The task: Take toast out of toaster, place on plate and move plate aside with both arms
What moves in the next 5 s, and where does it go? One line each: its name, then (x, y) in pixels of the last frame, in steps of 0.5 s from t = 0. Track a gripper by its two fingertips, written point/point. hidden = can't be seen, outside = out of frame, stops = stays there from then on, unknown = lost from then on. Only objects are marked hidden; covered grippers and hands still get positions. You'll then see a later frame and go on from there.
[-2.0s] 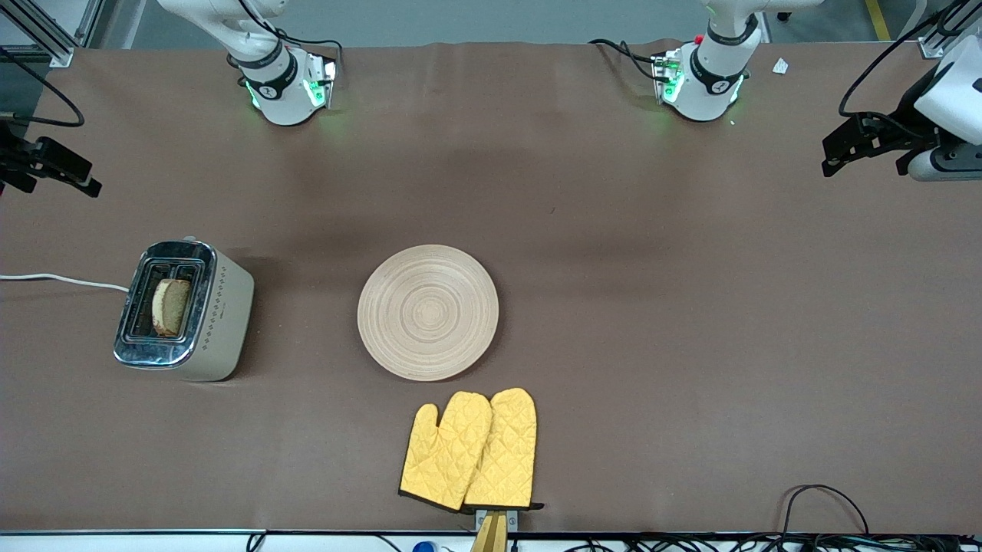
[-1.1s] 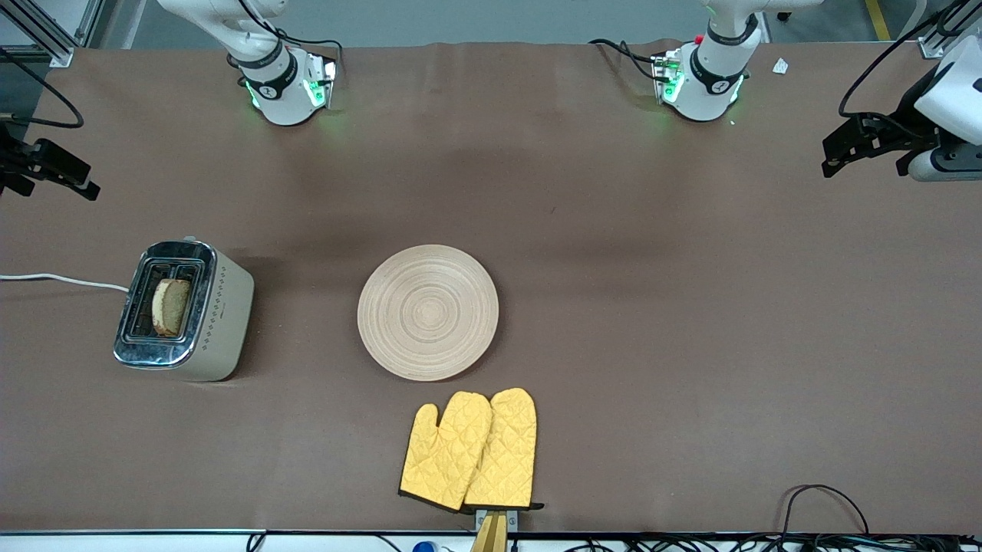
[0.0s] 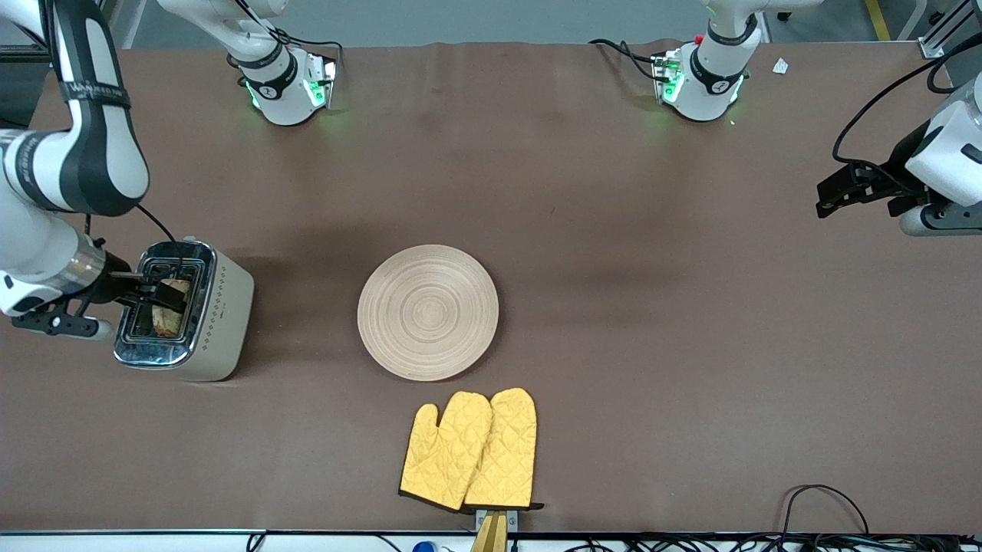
slice of toast: (172, 307) (172, 307) (171, 307) (163, 305) (196, 294) (317, 318) (431, 305) (411, 312) (396, 316) stops
robot's right gripper: (134, 302)/(181, 308) (145, 308)/(185, 314) (160, 312)/(166, 313) (124, 305)/(128, 306) (168, 297)/(171, 297) (307, 319)/(310, 319) (413, 307)/(416, 307) (388, 320)/(391, 321) (367, 319)/(371, 320) (323, 322)/(354, 326) (252, 322)/(294, 325)

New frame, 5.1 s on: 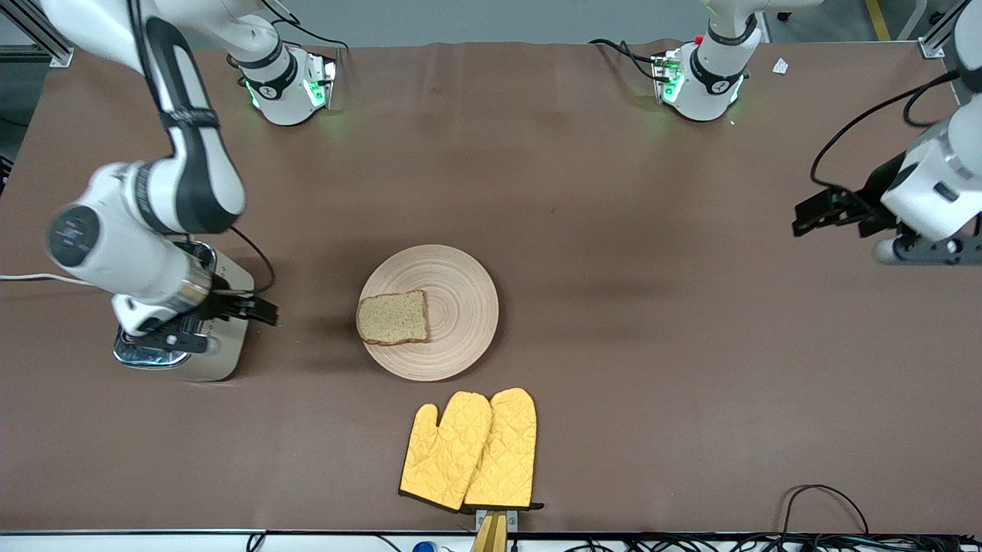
slice of toast: (393, 317) (393, 317) (393, 317) (393, 317) (393, 317) (393, 317) (392, 313) (393, 318) (440, 359) (557, 377) (604, 358)
round wooden plate: (428, 311) (428, 311) (428, 311) (428, 311) (428, 311) (428, 311) (428, 313) (434, 332) (490, 370) (614, 389) (657, 369)
robot's left gripper: (796, 231)/(857, 232) (696, 280)/(740, 286) (598, 309)/(631, 321) (522, 313)/(545, 324) (496, 308)/(509, 317) (489, 306)/(499, 314) (480, 304)/(485, 307) (486, 319)/(488, 320) (546, 365)/(548, 365) (677, 370)/(678, 370) (780, 340)/(780, 341)
robot's right gripper: (228, 315)/(271, 320) (113, 258)/(162, 265) (55, 205)/(111, 211) (30, 200)/(91, 207) (22, 207)/(86, 215) (17, 205)/(82, 213) (65, 175)/(123, 180) (68, 175)/(126, 180) (67, 175)/(127, 179) (74, 175)/(135, 178) (78, 175)/(139, 177)

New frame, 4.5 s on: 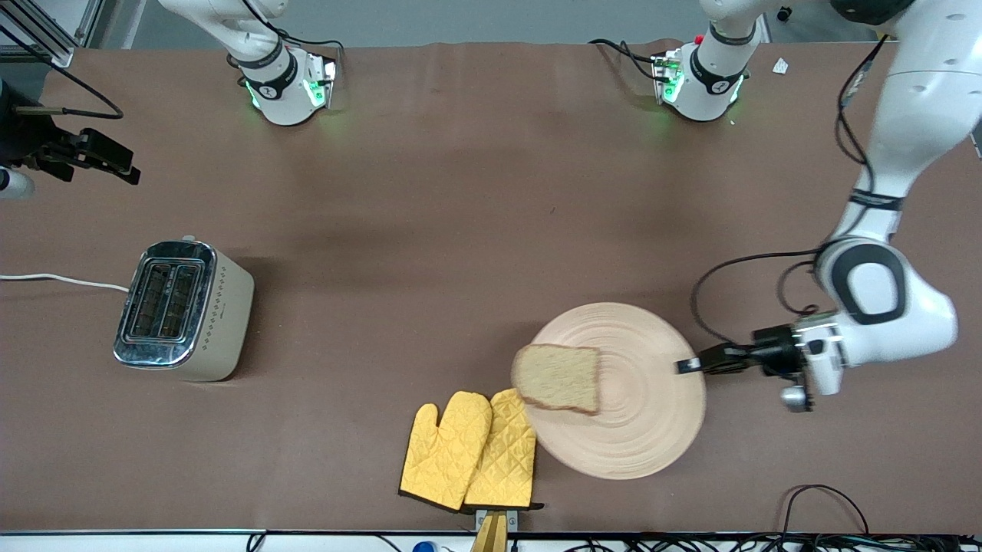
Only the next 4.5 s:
slice of toast: (557, 377) (604, 358) (651, 339) (692, 322) stops
round wooden plate: (614, 389) (657, 369) (701, 348) (738, 330) stops
robot's left gripper: (677, 370)/(678, 371) (780, 340)/(780, 341) (799, 319)/(799, 320) (788, 313)/(788, 314) (824, 333)/(830, 336) (839, 342)/(869, 347) (774, 308)/(825, 308) (790, 261)/(855, 263) (818, 204)/(887, 202) (810, 176)/(878, 173)

